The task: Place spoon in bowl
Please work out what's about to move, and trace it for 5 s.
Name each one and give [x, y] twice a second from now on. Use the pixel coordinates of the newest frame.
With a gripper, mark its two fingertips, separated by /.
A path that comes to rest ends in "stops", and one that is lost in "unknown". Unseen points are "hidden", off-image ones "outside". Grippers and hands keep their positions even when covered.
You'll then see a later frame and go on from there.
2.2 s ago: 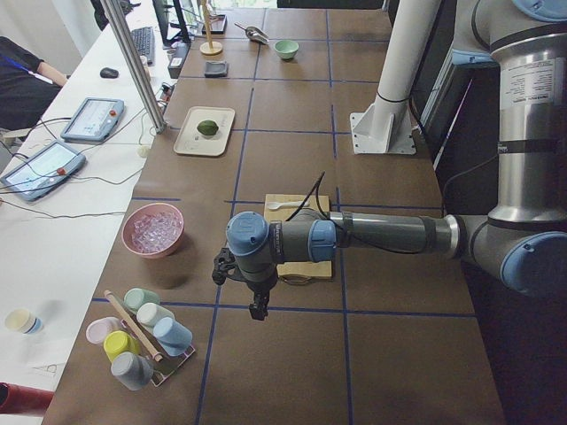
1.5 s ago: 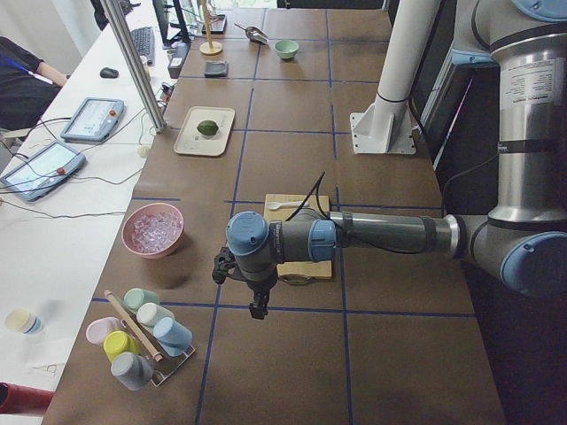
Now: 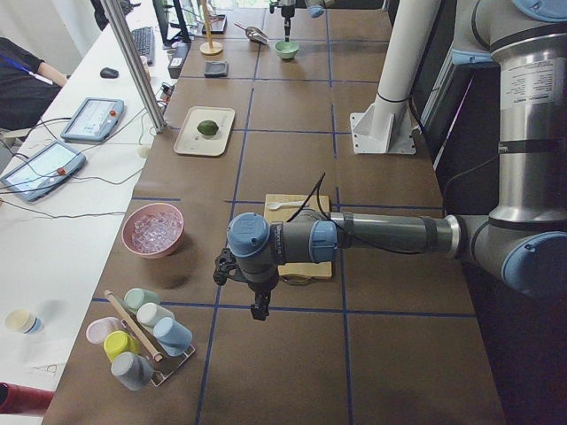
green bowl: [286, 50] [286, 49] [283, 48] [278, 53] [278, 79] [278, 105] [278, 122] stops
robot's left gripper: [266, 314]/[274, 282] [266, 314]/[274, 282] [266, 314]/[274, 283] [266, 315]/[274, 283] [267, 315]/[275, 283] [266, 314]/[274, 283] [267, 314]/[275, 283] [267, 315]/[275, 283] [266, 314]/[274, 283] [264, 313]/[272, 282] [252, 306]/[263, 275]
robot's right gripper: [289, 42]/[289, 39] [289, 42]/[289, 42] [286, 41]/[286, 41] [279, 42]/[279, 42] [278, 68]/[279, 68] [284, 103]/[284, 102] [284, 113]/[284, 113] [286, 115]/[286, 114] [274, 107]/[280, 100] [262, 74]/[266, 66] [265, 34]/[264, 26]

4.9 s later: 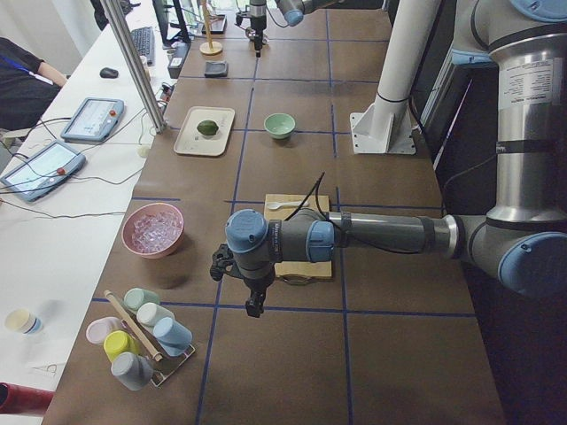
robot's left gripper: [257, 308]/[267, 278] [236, 293]/[249, 264] [231, 276]/[245, 248] [244, 245]/[252, 220] [258, 227]/[261, 204] [277, 215]/[278, 195] [287, 213]/[288, 194] [287, 212]/[288, 198] [289, 209]/[290, 199] [290, 209]/[290, 203] [290, 209]/[290, 204]
robot's right gripper: [263, 43]/[263, 35] [280, 10]/[277, 2] outside stops

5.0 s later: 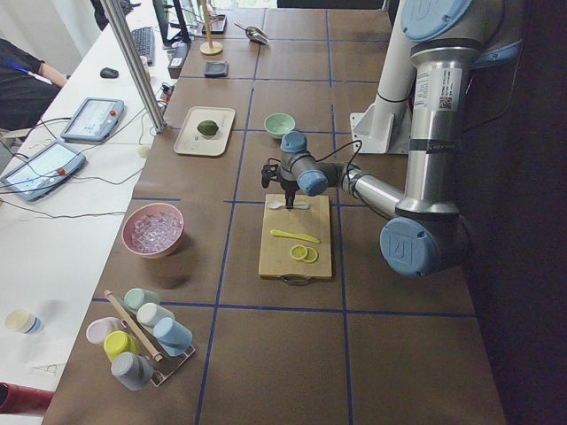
white spoon: [287, 205] [283, 185] [282, 162] [286, 131] [285, 121] [284, 123] [286, 126] hidden hidden [286, 127] [286, 127]
robot's left gripper: [290, 209]/[290, 205] [289, 197]/[289, 194] [285, 159]/[286, 156] [293, 130]/[295, 127] [287, 122]/[289, 119] [285, 126]/[289, 121] [280, 129]/[289, 115] [277, 141]/[285, 126] [267, 168]/[276, 151] [249, 214]/[261, 193] [245, 265]/[257, 238]

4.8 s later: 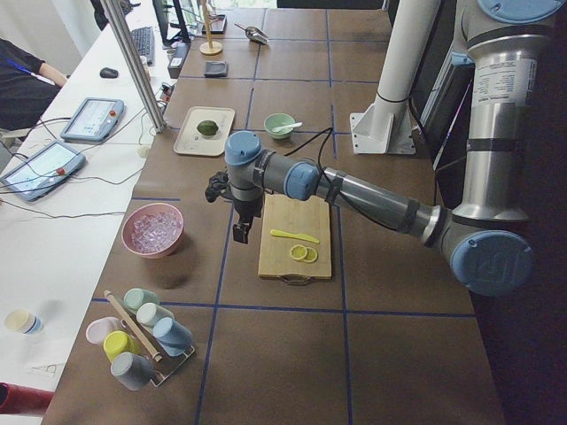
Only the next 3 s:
robot's left gripper: [246, 239]/[258, 216] [251, 286]/[261, 256] [255, 298]/[265, 267] [257, 303]/[266, 272] stops

